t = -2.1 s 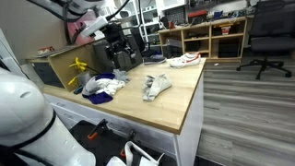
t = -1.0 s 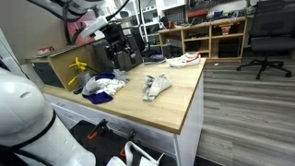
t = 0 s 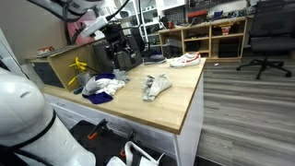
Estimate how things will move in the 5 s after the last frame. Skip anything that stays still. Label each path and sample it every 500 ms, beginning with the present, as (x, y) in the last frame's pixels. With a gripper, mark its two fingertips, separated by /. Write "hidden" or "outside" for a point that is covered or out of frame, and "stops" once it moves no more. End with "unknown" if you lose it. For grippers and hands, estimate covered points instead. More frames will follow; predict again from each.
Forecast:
gripper: (134, 64)/(120, 68) (135, 65)/(121, 69) (141, 67)/(127, 71) (144, 68)/(131, 70) (147, 68)/(135, 70) (149, 70)/(138, 71) (151, 74)/(141, 75) (151, 78)/(144, 78) (149, 75)/(148, 75) (147, 71)/(146, 71) (143, 72)/(143, 72)

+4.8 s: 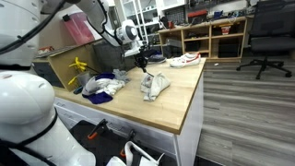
light grey garment: (154, 85) (149, 84) (140, 83) stops
gripper: (145, 72)/(145, 72) (138, 71)/(138, 71) (125, 72)/(125, 72) (139, 65)/(133, 64) (147, 66)/(135, 68) (146, 75)/(133, 77) (147, 75)/(134, 77) (147, 81)/(135, 83) (146, 84)/(137, 86) (144, 84)/(142, 85) (144, 83)/(143, 83)

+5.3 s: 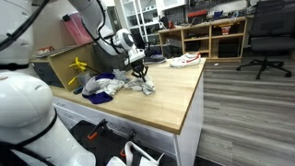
light grey garment: (142, 84) (144, 82) (147, 80) (150, 78) (152, 78) (152, 81) (152, 81) (152, 81) (152, 81) (152, 81) (148, 87)
gripper: (145, 81)/(145, 81) (151, 75)/(151, 75) (158, 68)/(158, 68) (163, 64)/(163, 64) (161, 59)/(158, 61) (153, 66)/(144, 70) (149, 74)/(138, 75) (147, 81)/(136, 81) (145, 89)/(136, 89) (143, 90)/(140, 90) (137, 95)/(136, 95)

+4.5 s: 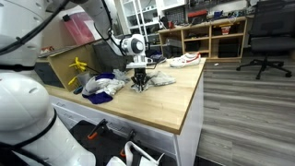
light grey garment: (152, 81) (148, 87) (144, 93) (143, 94) (143, 94) (143, 94) (143, 94) (142, 93) (140, 89) (138, 86) (138, 86)
gripper: (143, 90)/(140, 90) (136, 96)/(136, 96) (135, 98)/(132, 98) (140, 96)/(128, 97) (148, 89)/(134, 91) (147, 89)/(135, 89) (144, 88)/(138, 87) (140, 86)/(139, 86) (137, 79)/(136, 79) (138, 75)/(134, 75) (147, 74)/(138, 75)

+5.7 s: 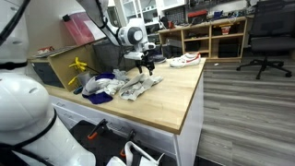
light grey garment: (138, 86) (138, 86) (138, 86) (139, 86) (139, 86) (141, 86) (143, 84) (145, 81) (145, 79) (143, 78) (146, 79)
gripper: (151, 75)/(142, 73) (153, 79)/(144, 76) (156, 85)/(147, 81) (155, 85)/(147, 82) (150, 84)/(147, 83) (150, 81)/(149, 81) (156, 75)/(155, 75) (151, 68)/(150, 68) (144, 60)/(143, 60) (141, 54)/(140, 54) (146, 56)/(145, 57)

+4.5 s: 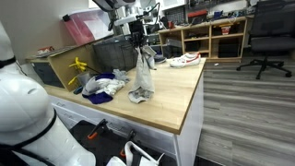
light grey garment: (143, 77) (146, 79) (148, 81) (149, 82) (150, 82) (152, 85) stops
gripper: (141, 54)/(140, 54) (146, 57)/(145, 57) (150, 60)/(149, 60) (152, 61)/(152, 61) (156, 61)/(155, 61) (159, 61)/(154, 63) (158, 65)/(148, 69) (164, 72)/(153, 74) (167, 80)/(155, 81) (165, 84)/(158, 85) (162, 84)/(161, 84)

